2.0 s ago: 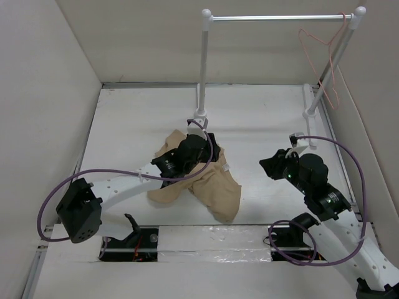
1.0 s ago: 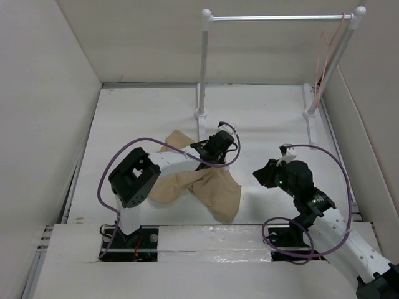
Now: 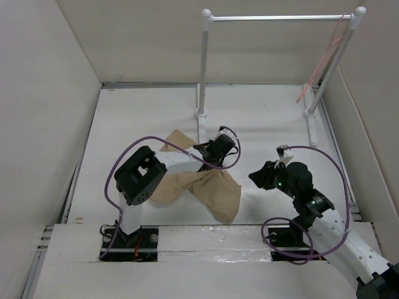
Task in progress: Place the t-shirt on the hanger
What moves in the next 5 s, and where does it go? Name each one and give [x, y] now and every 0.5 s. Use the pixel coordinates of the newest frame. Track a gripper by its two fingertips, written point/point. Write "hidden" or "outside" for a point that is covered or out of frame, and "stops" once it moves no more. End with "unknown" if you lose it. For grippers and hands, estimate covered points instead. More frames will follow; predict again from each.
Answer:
tan t-shirt: [197, 175] [197, 175] [197, 175] [197, 175] [197, 175] [198, 175] [200, 176] [202, 176] [203, 176] [205, 177] [207, 179]
robot's left gripper: [216, 158]/[216, 158] [220, 153]/[220, 153] [220, 155]/[220, 155] [220, 154]/[220, 154] [220, 152]/[220, 152] [215, 150]/[215, 150] [214, 159]/[220, 162] [222, 157]/[228, 161] [225, 158]/[225, 158] [225, 153]/[225, 153] [224, 148]/[224, 148]
robot's right gripper: [248, 174]/[253, 173] [239, 170]/[244, 169] [223, 161]/[231, 158] [220, 157]/[225, 153] [219, 155]/[219, 155] [232, 158]/[232, 158] [239, 165]/[239, 165] [240, 163]/[240, 163] [241, 163]/[241, 163] [243, 163]/[243, 163] [240, 156]/[241, 156]

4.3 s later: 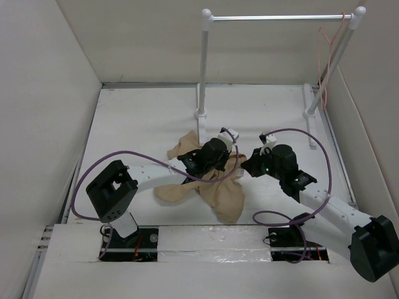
tan t-shirt: [204, 176] [206, 178] [208, 180] [209, 181] [209, 181] [209, 181] [209, 180] [210, 173] [208, 165] [206, 162] [205, 162]
pink wire hanger: [327, 59] [326, 58] [326, 57] [326, 57] [326, 56] [327, 55] [335, 51] [302, 79] [267, 133] [254, 164] [254, 168]
robot's left gripper: [226, 157]/[226, 157] [225, 147]/[225, 147] [221, 144]/[221, 144] [217, 154]/[217, 154] [218, 159]/[218, 159] [218, 160]/[218, 160] [220, 157]/[220, 157] [228, 139]/[228, 139] [215, 118]/[215, 118] [206, 113]/[206, 113] [205, 114]/[205, 114]
robot's right gripper: [241, 164]/[241, 164] [241, 155]/[241, 155] [244, 146]/[250, 144] [331, 55]/[331, 56] [330, 61]/[347, 69] [328, 69]/[333, 71] [330, 66]/[330, 66] [307, 88]/[307, 88] [272, 153]/[272, 153] [263, 183]/[263, 183] [264, 186]/[264, 186]

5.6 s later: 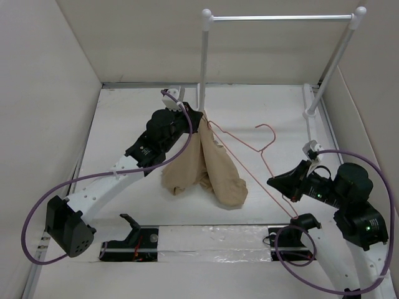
tan t-shirt: [204, 161] [204, 162] [203, 159] [200, 152] [200, 136] [202, 127] [202, 129] [201, 131] [202, 127] [198, 139] [197, 143]
pink wire hanger: [256, 164] [250, 162] [237, 150] [212, 132] [203, 113] [208, 105] [211, 106] [212, 107] [213, 109] [196, 122] [194, 125]
robot's left gripper: [200, 112]/[200, 112] [202, 114]/[202, 114] [208, 117]/[208, 117] [201, 114]/[201, 114] [200, 118]/[200, 118] [196, 116]/[204, 119] [197, 93]/[208, 93] [207, 87]/[219, 85] [218, 91]/[218, 91] [198, 101]/[198, 101] [198, 106]/[198, 106]
robot's right gripper: [267, 178]/[267, 178] [262, 180]/[262, 180] [251, 171]/[251, 171] [226, 151]/[226, 151] [207, 129]/[207, 129] [217, 123]/[217, 123] [221, 125]/[221, 125] [218, 129]/[218, 129] [211, 134]/[211, 134] [213, 147]/[223, 137] [214, 172]/[224, 163]

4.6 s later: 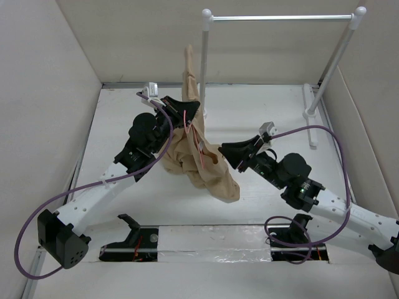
tan t-shirt: [196, 141] [197, 143] [197, 144] [198, 143] [198, 143] [197, 139] [198, 143] [202, 159] [202, 169] stops
pink wire hanger: [194, 123] [194, 125] [195, 127] [197, 126] [198, 126] [198, 124] [199, 128] [199, 145] [197, 160] [198, 162] [200, 164]
robot's left gripper: [197, 102]/[197, 102] [197, 106]/[197, 106] [197, 108]/[197, 108] [199, 107]/[199, 107] [202, 108]/[202, 108] [204, 103]/[204, 103] [202, 97]/[202, 97] [204, 127]/[205, 127] [202, 150]/[202, 150] stops
robot's right gripper: [219, 146]/[221, 143] [213, 175]/[223, 165] [212, 180]/[214, 177] [210, 181]/[216, 177] [213, 175]/[215, 174] [212, 181]/[212, 181] [211, 187]/[211, 187] [198, 177]/[198, 177] [200, 194]/[207, 189] [199, 185]/[199, 185] [196, 184]/[201, 182]

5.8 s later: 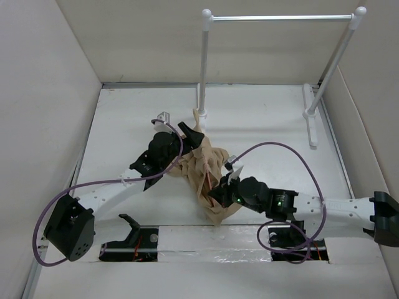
tan t-shirt: [204, 173] [204, 174] [203, 176] [203, 176] [203, 176] [203, 173] [202, 170] [205, 166] [220, 159] [242, 149] [269, 125]
pink wire hanger: [206, 167] [209, 171] [212, 176] [213, 176] [214, 176] [215, 176] [216, 177] [223, 159] [238, 126] [272, 103] [302, 73]
robot's left gripper: [189, 139]/[201, 134] [185, 125]/[195, 120] [192, 118]/[195, 116] [194, 113]/[194, 113] [190, 115]/[199, 111] [197, 113]/[197, 113] [178, 93]/[178, 93] [173, 86]/[173, 86] [162, 90]/[168, 87] [164, 112]/[164, 112] [153, 145]/[154, 145]
robot's right gripper: [209, 190]/[209, 190] [213, 194]/[213, 194] [216, 197]/[216, 197] [217, 196]/[217, 196] [218, 196]/[218, 196] [218, 196]/[218, 196] [221, 198]/[221, 198] [231, 177]/[231, 177] [252, 139]/[252, 139] [282, 106]/[282, 106] [315, 78]/[315, 78]

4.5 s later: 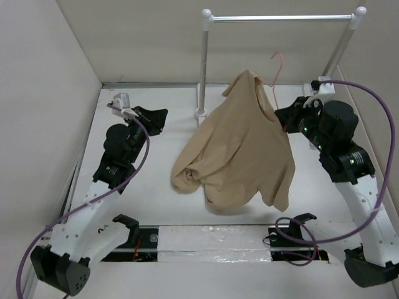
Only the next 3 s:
tan t-shirt: [240, 150] [268, 126] [286, 111] [292, 109] [295, 109] stops
pink wire hanger: [270, 105] [300, 75] [318, 60] [328, 60] [332, 60] stops
robot's left gripper: [165, 109]/[165, 109] [154, 142]/[155, 142] [155, 151]/[157, 152] [157, 151]/[159, 151] [154, 150]/[160, 152] [148, 149]/[162, 152] [143, 143]/[158, 147]
robot's right gripper: [278, 109]/[278, 109] [312, 82]/[312, 82] [320, 59]/[320, 59] [333, 60]/[333, 60] [324, 56]/[339, 64] [331, 53]/[355, 57] [275, 151]/[290, 134]

